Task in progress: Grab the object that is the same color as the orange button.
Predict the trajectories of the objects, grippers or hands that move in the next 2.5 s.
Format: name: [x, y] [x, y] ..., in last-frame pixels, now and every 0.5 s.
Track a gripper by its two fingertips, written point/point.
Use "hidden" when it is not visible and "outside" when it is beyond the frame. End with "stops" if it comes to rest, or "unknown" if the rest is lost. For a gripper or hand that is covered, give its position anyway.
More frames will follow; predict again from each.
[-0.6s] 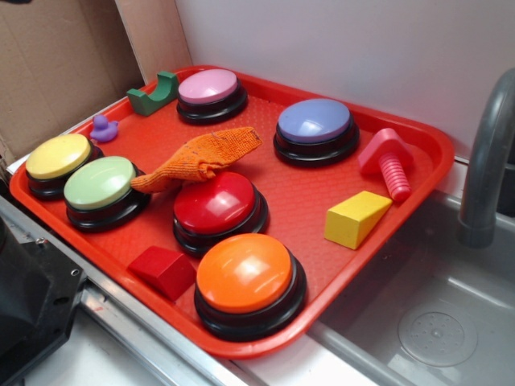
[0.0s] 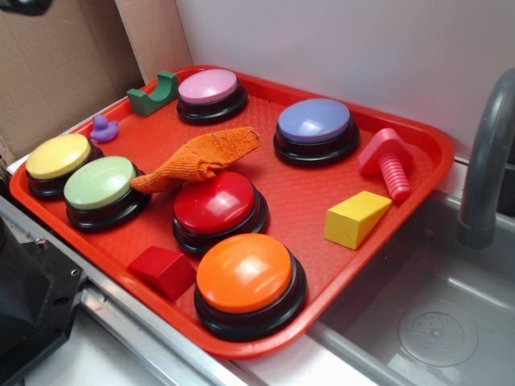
orange knitted cloth: [198, 158] [198, 158] [198, 158] [193, 163] [187, 164] [173, 131]
robot's right gripper: [2, 5]/[41, 13] [94, 46]/[148, 50] [170, 114]/[227, 123] [180, 151]/[234, 164] [186, 162]/[223, 171] [181, 138]/[200, 142]

